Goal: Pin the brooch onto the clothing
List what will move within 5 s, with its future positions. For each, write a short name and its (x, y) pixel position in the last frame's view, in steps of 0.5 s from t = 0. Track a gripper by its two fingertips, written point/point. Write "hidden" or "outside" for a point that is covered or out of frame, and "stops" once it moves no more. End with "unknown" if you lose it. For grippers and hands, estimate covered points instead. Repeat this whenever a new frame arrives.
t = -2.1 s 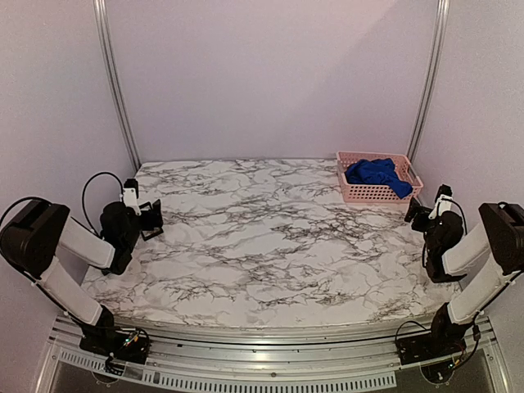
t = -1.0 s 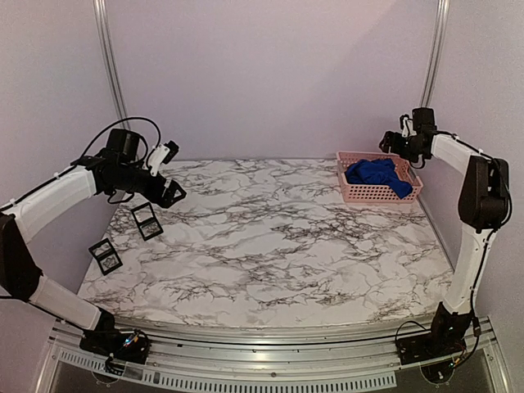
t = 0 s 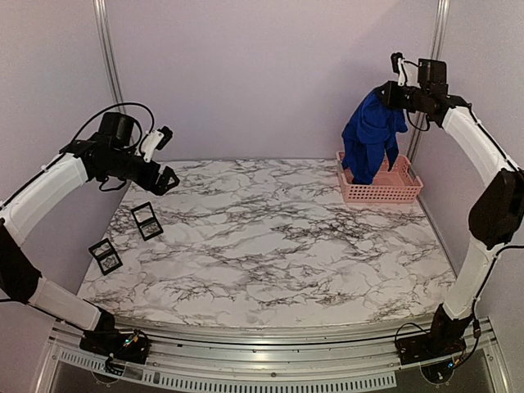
blue printed T-shirt: (371, 135) (328, 192) (286, 248) (283, 256) (283, 256) (283, 256) (282, 255) (278, 239) (289, 250) stops
robot's left gripper: (156, 169)/(179, 183) (144, 157)/(169, 172) (147, 159)/(171, 175) (174, 190)/(192, 212) (217, 231)/(224, 262) (225, 242)/(226, 247) (206, 210)/(206, 210) (202, 161)/(211, 175) (209, 185)/(218, 205) (206, 235)/(210, 257) (210, 229)/(215, 251)
robot's right gripper: (374, 90)/(374, 90) (344, 20)/(344, 20) (291, 154)/(301, 158) (308, 188)/(325, 187) (289, 251)/(301, 235) (298, 237)/(298, 236) (296, 196)/(296, 196) (309, 94)/(309, 94) (365, 175)/(386, 180) (288, 209)/(306, 201) (295, 233)/(302, 226)

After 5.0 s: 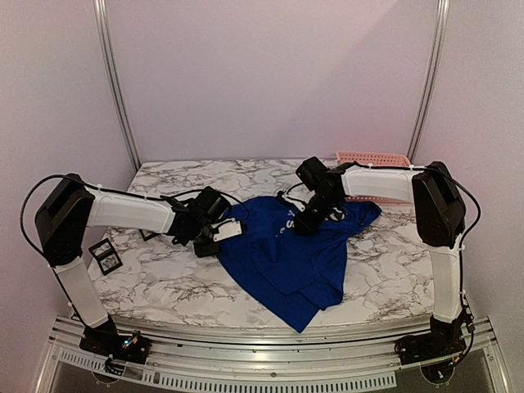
blue printed T-shirt: (290, 251) (288, 234) (280, 230) (277, 228) (279, 226) (291, 211) (286, 181) (267, 147) (269, 154) (258, 224) (263, 239)
robot's left gripper: (210, 229)/(215, 250) (209, 201)/(215, 220) (189, 174)/(203, 202) (236, 270)/(232, 302) (236, 282)/(235, 292) (198, 204)/(198, 205) (155, 125)/(155, 126) (145, 60)/(145, 60) (155, 137)/(156, 138) (153, 231)/(154, 232) (148, 266)/(148, 266)
robot's right gripper: (297, 232)/(301, 227) (294, 186)/(294, 186) (301, 171)/(302, 171) (331, 173)/(332, 173) (333, 176)/(333, 176) (340, 161)/(341, 161) (355, 74)/(355, 74) (362, 24)/(363, 24) (337, 122)/(337, 122) (335, 254)/(336, 254) (357, 298)/(359, 298)

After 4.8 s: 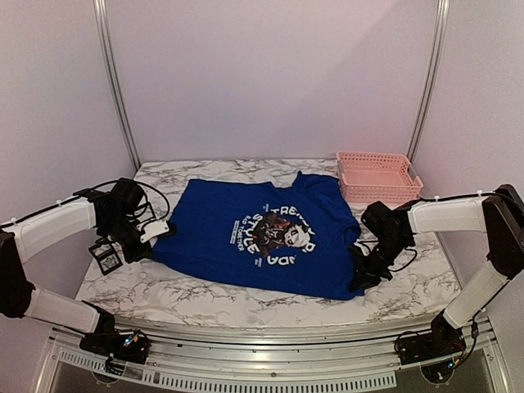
blue printed T-shirt: (262, 236) (266, 246) (267, 248) stops
robot's left gripper: (151, 256)/(151, 257) (146, 288)/(146, 289) (132, 278)/(132, 295) (164, 254)/(167, 265) (163, 270)/(163, 282) (169, 258)/(170, 272) (187, 235)/(191, 248) (181, 240)/(185, 253) (180, 191)/(194, 219) (120, 199)/(143, 217) (96, 244)/(108, 254)
robot's right gripper: (351, 291)/(351, 291) (359, 298)/(367, 300) (364, 264)/(380, 267) (332, 235)/(339, 235) (346, 239)/(353, 240) (346, 212)/(353, 213) (335, 210)/(342, 210) (343, 209)/(350, 209) (328, 183)/(343, 183) (311, 165)/(334, 164) (314, 187)/(335, 186)

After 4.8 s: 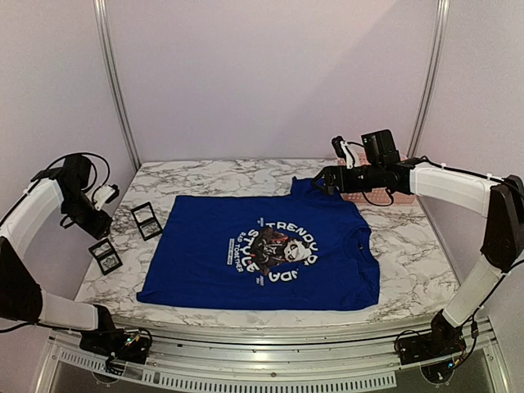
gold brooch: (109, 263) hidden (109, 263) (110, 262) hidden hidden (112, 260) (112, 255) (142, 221) (195, 206) (227, 212)
robot's left gripper: (95, 224)/(110, 235) (100, 267)/(111, 278) (97, 255)/(109, 265) (100, 254)/(115, 264) (104, 254)/(118, 260) (104, 255)/(117, 259) (106, 256)/(118, 260) (104, 255)/(115, 259) (133, 225)/(142, 233) (199, 192)/(201, 206) (233, 210)/(229, 226)
robot's right gripper: (312, 183)/(334, 182) (312, 185)/(333, 183) (312, 186)/(332, 185) (312, 187)/(332, 185) (312, 188)/(332, 186) (311, 186)/(332, 185) (312, 187)/(332, 185) (312, 187)/(332, 185) (307, 182)/(324, 176) (274, 216)/(276, 166) (253, 219)/(250, 186)

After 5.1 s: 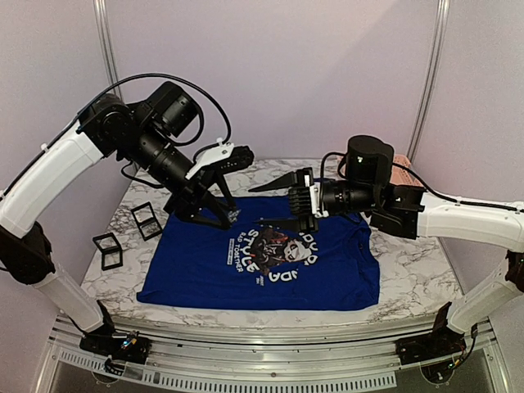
blue printed T-shirt: (264, 251) (264, 251) (264, 251) (264, 251) (264, 251) (264, 251) (264, 251) (263, 249) (261, 245) (259, 242) (259, 242)
gold brooch: (233, 215) (235, 218) (234, 222) (235, 215) (238, 203) (287, 169) (322, 210) (331, 226) (330, 222) (328, 218) (331, 217)
robot's left gripper: (235, 212)/(230, 228) (237, 214)/(231, 230) (237, 218)/(232, 234) (238, 212)/(228, 245) (207, 171)/(199, 219) (222, 176)/(225, 215) (278, 212)/(280, 235) (252, 236)/(255, 255) (237, 215)/(244, 232) (241, 211)/(247, 232) (282, 239)/(286, 256)
robot's right gripper: (252, 221)/(249, 192) (242, 227)/(239, 207) (235, 222)/(234, 217) (234, 224)/(234, 223) (243, 204)/(243, 204) (302, 163)/(302, 163) (337, 213)/(337, 213) (341, 229)/(341, 229) (336, 232)/(337, 232) (334, 218)/(334, 218) (341, 211)/(341, 211)

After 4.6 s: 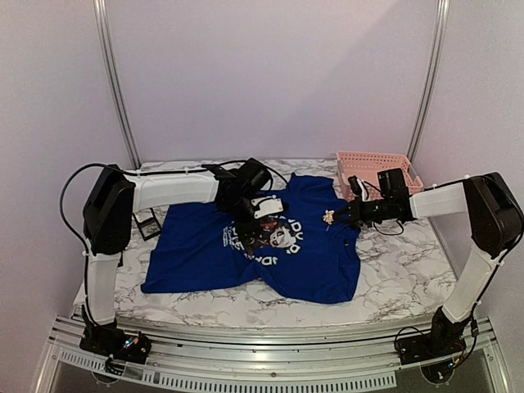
blue printed T-shirt: (259, 242) (259, 242) (259, 242) (259, 242) (259, 242) (263, 256) stops
gold brooch: (328, 218) (331, 216) (334, 215) (337, 214) (337, 217) (336, 221) (332, 226) (329, 233) (326, 237) (327, 234) (326, 233)
robot's left gripper: (253, 215)/(257, 237) (279, 243)/(283, 260) (278, 254)/(281, 264) (280, 262)/(280, 262) (282, 292)/(282, 292) (266, 344)/(260, 354) (287, 287)/(281, 308) (283, 253)/(287, 270) (279, 240)/(284, 258) (303, 266)/(303, 278) (288, 271)/(289, 274)
robot's right gripper: (335, 216)/(335, 216) (341, 211)/(341, 211) (343, 214)/(343, 214) (344, 212)/(344, 212) (344, 215)/(344, 215) (342, 220)/(342, 221) (338, 224)/(338, 224) (335, 232)/(335, 232) stops

